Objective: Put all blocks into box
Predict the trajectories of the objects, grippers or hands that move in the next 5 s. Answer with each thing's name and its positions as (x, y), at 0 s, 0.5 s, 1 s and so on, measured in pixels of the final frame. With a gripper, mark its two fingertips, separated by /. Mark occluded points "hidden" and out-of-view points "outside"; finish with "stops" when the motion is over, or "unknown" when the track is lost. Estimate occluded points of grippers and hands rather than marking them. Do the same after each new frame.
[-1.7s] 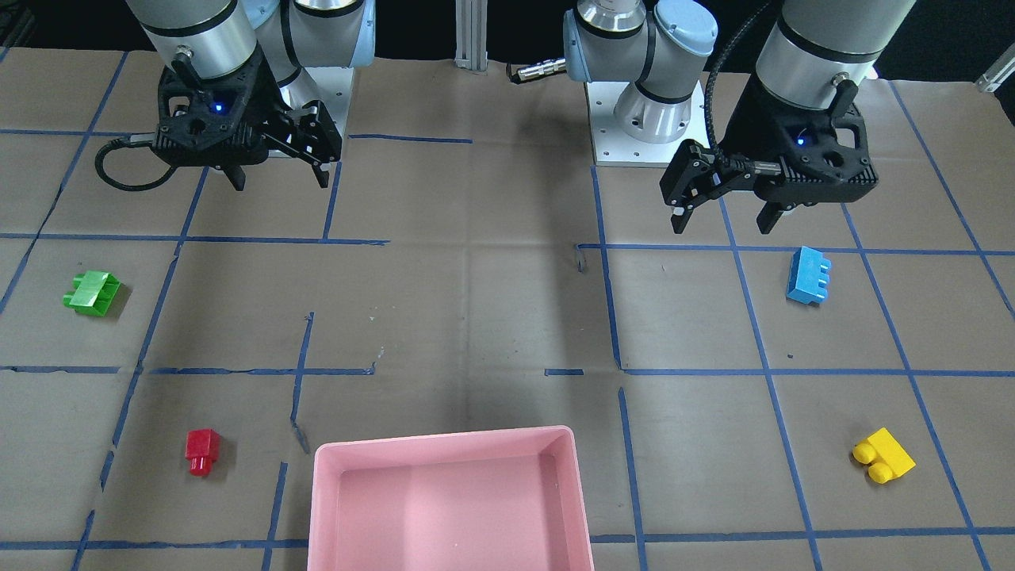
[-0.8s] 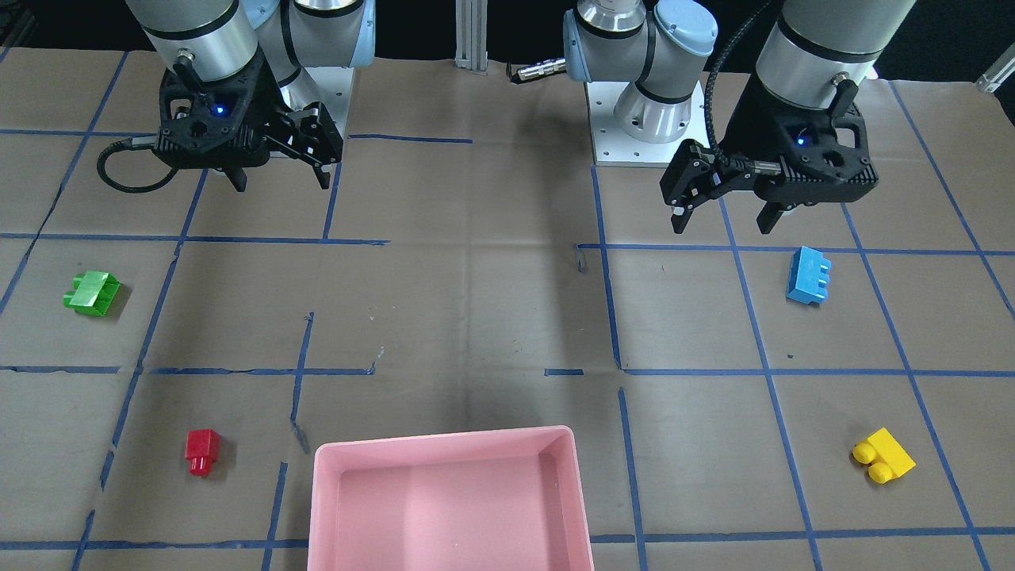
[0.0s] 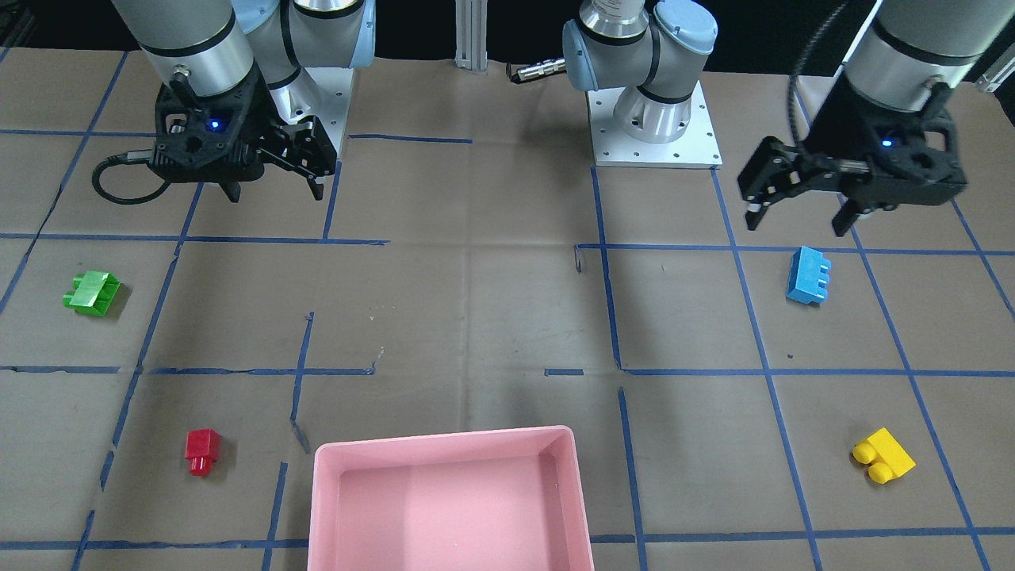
green block: (92, 293) (92, 293) (92, 293) (92, 293) (92, 293) (92, 294) (92, 294) (92, 295) (91, 295) (82, 293) (62, 289)
robot's left gripper: (827, 233)/(748, 228) (930, 217)/(858, 206) (923, 187)/(860, 163) (899, 205)/(843, 178) (875, 241)/(821, 218) (870, 276)/(818, 256) (848, 292)/(799, 271) (831, 300)/(784, 280) (826, 298)/(780, 278) (827, 298)/(784, 280) (820, 295)/(801, 287)
robot's right gripper: (315, 198)/(239, 199) (198, 211)/(117, 211) (82, 217)/(4, 218) (74, 248)/(6, 247) (76, 284)/(15, 283) (95, 286)/(40, 285) (103, 294)/(49, 292) (111, 295)/(59, 293) (114, 295)/(65, 293) (106, 292)/(71, 291) (62, 288)/(23, 286)

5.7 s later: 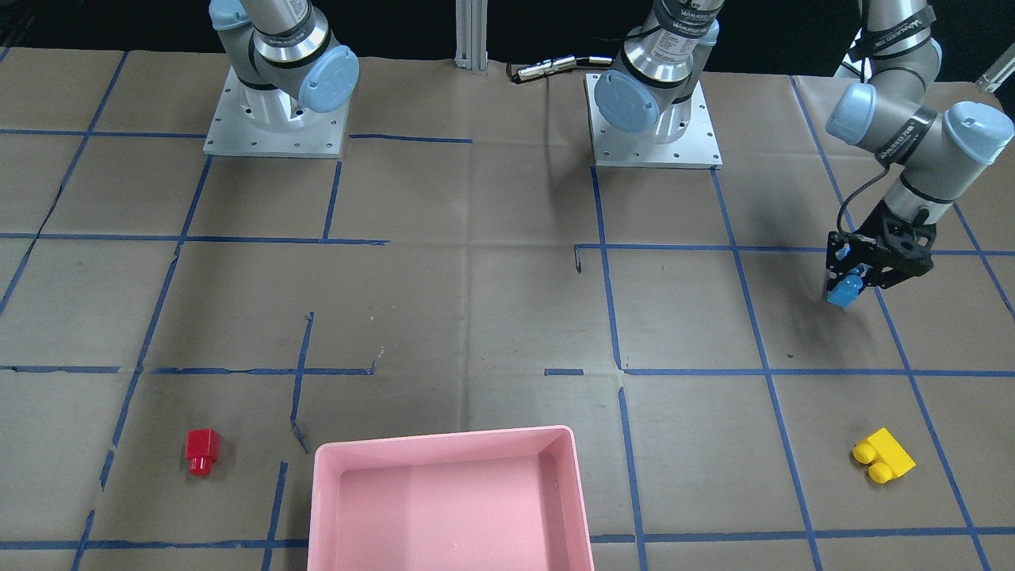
green block: hidden hidden hidden (376, 460) (396, 484) (418, 508) stops
blue block: (847, 282) (935, 271) (904, 308) (872, 345) (801, 392) (712, 443) (632, 494) (570, 527) (556, 516) (542, 506) (531, 498)
robot's left gripper: (848, 295)/(828, 288) (935, 284)/(912, 275) (959, 289)/(933, 281) (897, 363)/(871, 361) (807, 423)/(780, 425) (732, 459)/(706, 465) (655, 506)/(628, 516) (576, 547)/(549, 559) (553, 556)/outside (587, 540)/outside (709, 504)/(633, 534)
robot's right gripper: outside outside (164, 363)/(120, 368) (349, 429)/(307, 436) (441, 473)/(392, 480) (442, 469)/(377, 481) (311, 452)/(237, 465) (184, 433)/(98, 443) (196, 401)/(120, 408) (194, 417)/(121, 421) (216, 424)/(149, 428)

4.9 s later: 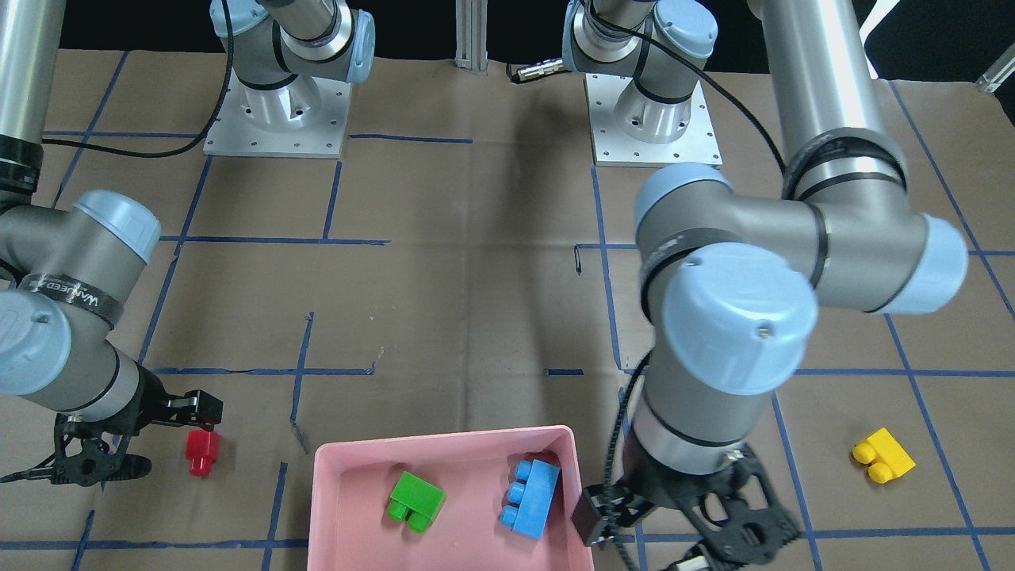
red block: (201, 452) (201, 452) (201, 452) (200, 454) (198, 457) (210, 473) (230, 497) (251, 521) (381, 536) (458, 552) (487, 563)
robot's left gripper: (669, 509)/(595, 543) (817, 504)/(737, 516) (965, 477)/(886, 475) outside/(959, 446) (982, 415)/(935, 440) (936, 416)/(895, 444) (911, 423)/(873, 451) (909, 432)/(874, 462) (905, 440)/(870, 470) (902, 446)/(868, 474) (894, 450)/(868, 472)
robot's right gripper: (209, 423)/(141, 427) (223, 430)/(156, 434) (233, 427)/(169, 431) (235, 424)/(178, 428) (220, 433)/(189, 434) (200, 448)/(175, 450) (169, 473)/(140, 475) (267, 493)/(239, 493) (424, 519)/(398, 516) (469, 525)/(436, 521) (474, 512)/(404, 506)

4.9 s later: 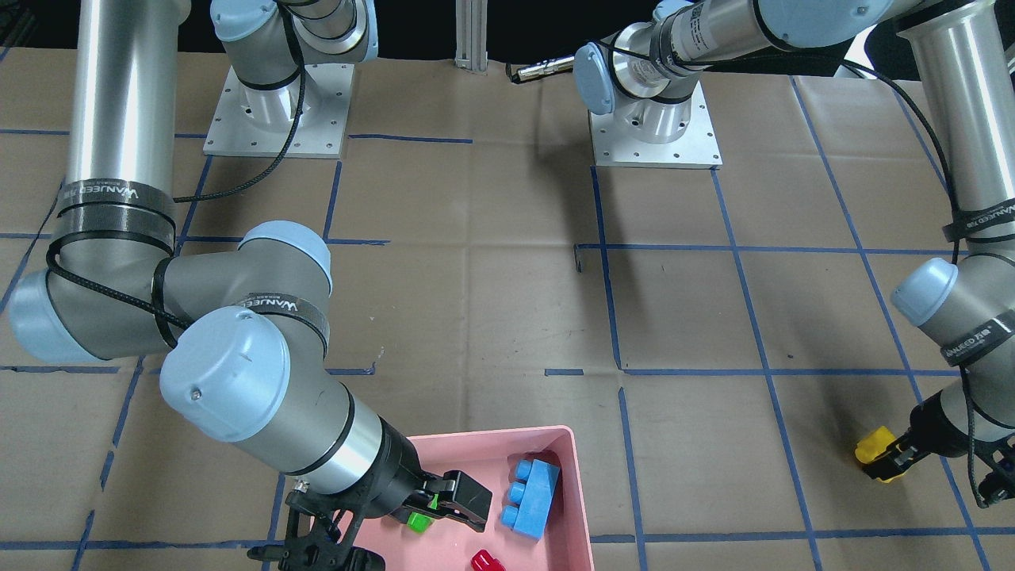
yellow block: (882, 454) (907, 452) (914, 448) (881, 440) (670, 459) (549, 494) (495, 523) (475, 515) (455, 508) stops
robot's left gripper: (895, 449)/(868, 473) (903, 452)/(879, 471) (942, 448)/(912, 463) (886, 446)/(842, 454) (681, 451)/(632, 460) (546, 491)/(499, 501) (545, 511)/(480, 524) (597, 456)/(518, 465) (699, 320)/(620, 313) (728, 234)/(652, 222) (732, 228)/(656, 217)
robot's right gripper: (478, 520)/(415, 513) (419, 447)/(346, 449) (340, 330)/(259, 334) (323, 215)/(243, 217) (314, 188)/(235, 187) (301, 202)/(221, 196) stops

